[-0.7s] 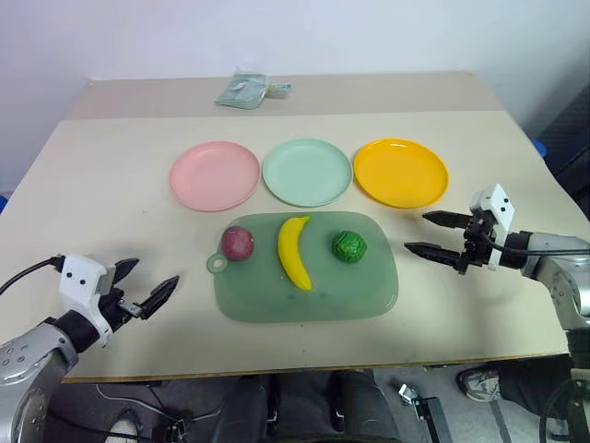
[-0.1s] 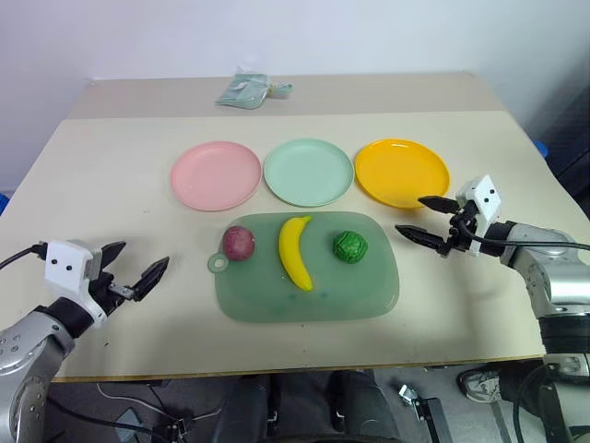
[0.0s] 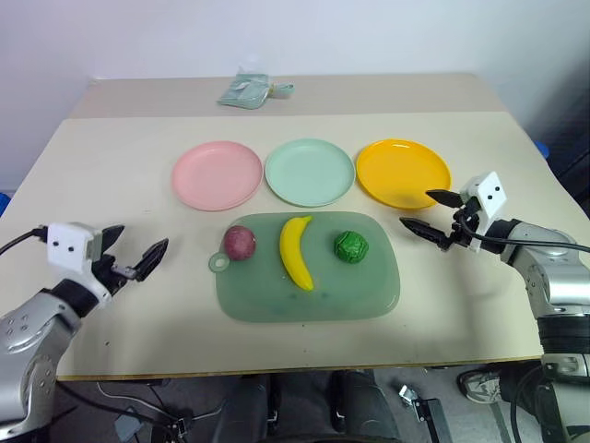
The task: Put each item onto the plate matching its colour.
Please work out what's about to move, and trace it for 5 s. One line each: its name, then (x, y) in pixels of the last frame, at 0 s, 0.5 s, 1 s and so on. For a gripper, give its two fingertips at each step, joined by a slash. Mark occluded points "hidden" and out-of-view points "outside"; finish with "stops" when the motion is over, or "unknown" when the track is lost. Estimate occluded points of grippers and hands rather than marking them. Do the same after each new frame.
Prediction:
purple-red round fruit: (238, 243) (239, 239) (235, 224) (206, 165) (210, 173) (202, 175) stops
yellow banana: (293, 252) (293, 252) (293, 252) (293, 252) (293, 252) (292, 252) (287, 250) (279, 248) (279, 248) (276, 235) (325, 189)
left gripper: (124, 225)/(169, 238) (186, 223)/(217, 242) (230, 210)/(250, 231) (202, 155)/(220, 164) (198, 180)/(227, 195) (202, 219)/(230, 252) (216, 239)/(240, 275) (212, 241)/(236, 276) (203, 247)/(228, 280) (203, 246)/(229, 279) (232, 243)/(257, 280)
right gripper: (425, 192)/(399, 218) (384, 220)/(362, 255) (346, 233)/(326, 274) (322, 191)/(295, 225) (314, 209)/(287, 240) (301, 237)/(279, 267) (296, 239)/(280, 261) (295, 227)/(277, 250) (292, 236)/(272, 266) (291, 238)/(277, 260) (338, 192)/(326, 212)

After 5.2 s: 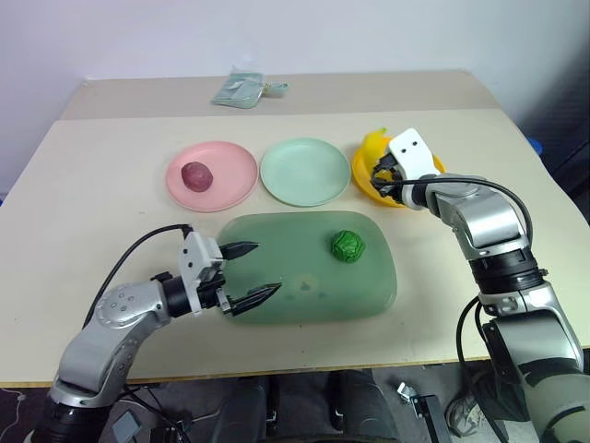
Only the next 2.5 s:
yellow banana: (378, 161) (401, 177) stops
green cabbage: (349, 246) (349, 246) (349, 246) (341, 205) (323, 187) (312, 176)
left gripper: (259, 244)/(282, 283) (255, 246)/(279, 285) (255, 242)/(277, 281) (250, 241)/(274, 278) (215, 224)/(246, 252) (165, 222)/(204, 243)
right gripper: (382, 162)/(372, 181) (399, 150)/(369, 175) (359, 223)/(347, 261) (354, 192)/(333, 214) (348, 160)/(323, 188) (369, 161)/(345, 195)

